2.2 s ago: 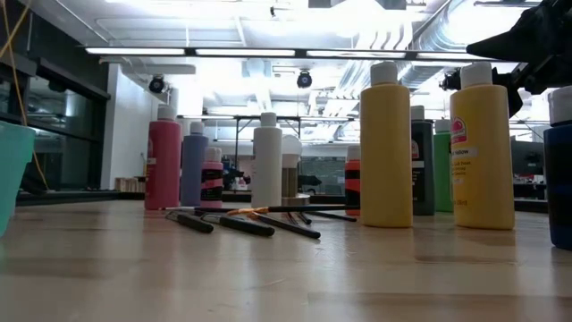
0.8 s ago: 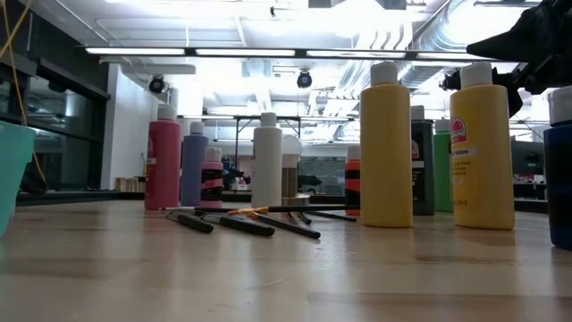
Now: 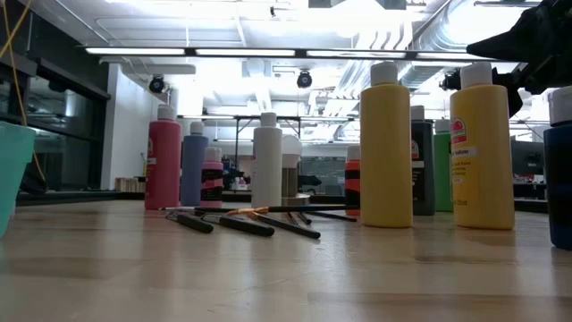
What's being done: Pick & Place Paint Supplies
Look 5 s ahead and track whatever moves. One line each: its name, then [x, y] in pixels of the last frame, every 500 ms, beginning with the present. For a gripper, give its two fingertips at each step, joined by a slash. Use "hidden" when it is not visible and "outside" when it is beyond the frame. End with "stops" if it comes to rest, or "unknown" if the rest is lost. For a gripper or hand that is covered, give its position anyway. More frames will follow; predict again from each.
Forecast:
robot's left gripper: outside outside outside [181, 80]/[176, 52] [235, 97]/[240, 90] [224, 135]/[226, 133] [215, 151]/[218, 152] [214, 149]/[216, 149] [214, 136]/[216, 136] [205, 150]/[205, 151] [209, 153]/[210, 154]

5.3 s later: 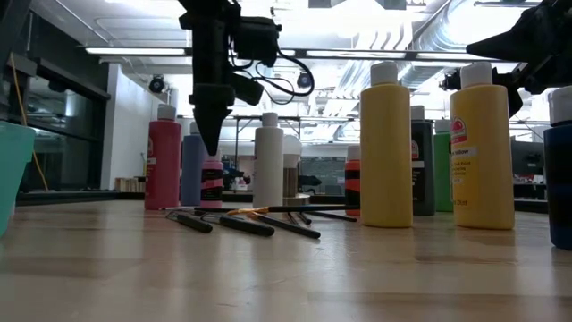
small pink paint bottle with black stripes: [212, 178] [207, 144] [173, 90] [33, 54] hidden hidden hidden hidden hidden hidden hidden
robot's left gripper: [211, 154]/[211, 154] [207, 127]/[205, 126] [176, 58]/[163, 51] outside outside outside outside outside outside outside outside

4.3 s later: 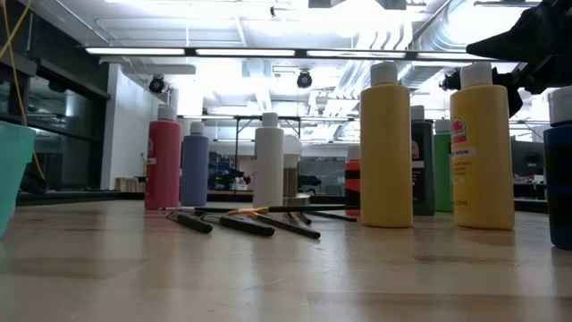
robot's left gripper: outside outside [77, 29]/[65, 5] outside outside outside [210, 2]/outside [208, 3]/outside [205, 1]/outside stops
robot's right gripper: [466, 54]/[449, 84] [466, 54]/[449, 84] [466, 54]/[449, 84] [466, 54]/[449, 84] [474, 36]/[456, 83] outside/[459, 14] outside outside outside outside outside

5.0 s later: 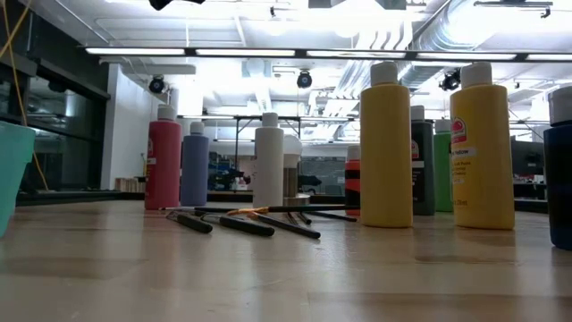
robot's left gripper: [205, 1]/outside [205, 1]/outside [205, 0]/outside [205, 0]/outside outside outside outside outside outside outside outside
robot's right gripper: outside outside outside outside outside outside outside outside/[284, 2] outside/[275, 3] outside/[280, 9] outside/[288, 21]

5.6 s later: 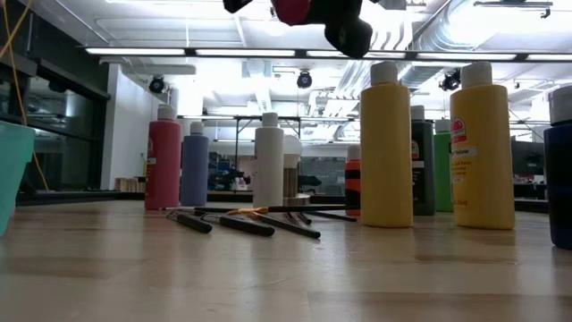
dark red paint bottle: [291, 5] [295, 5] [298, 5] [289, 5] [221, 2] hidden hidden hidden hidden hidden hidden
robot's right gripper: outside/[289, 18] outside/[291, 17] outside/[293, 17] outside/[293, 18] outside/[300, 17] outside/[315, 12] outside/[311, 18] outside/[307, 23] outside/[306, 26] stops

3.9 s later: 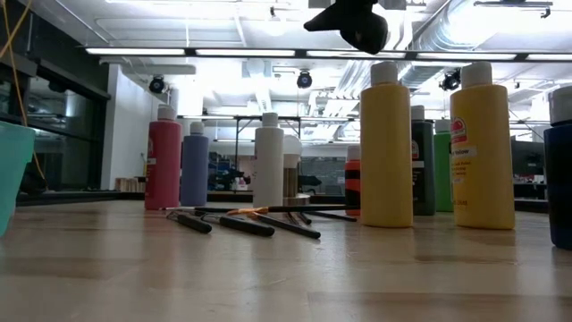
robot's right gripper: outside/[306, 26] outside/[306, 30] outside/[306, 30] outside/[306, 29] outside/[306, 29] outside/[325, 35] outside/[411, 7] outside outside outside outside

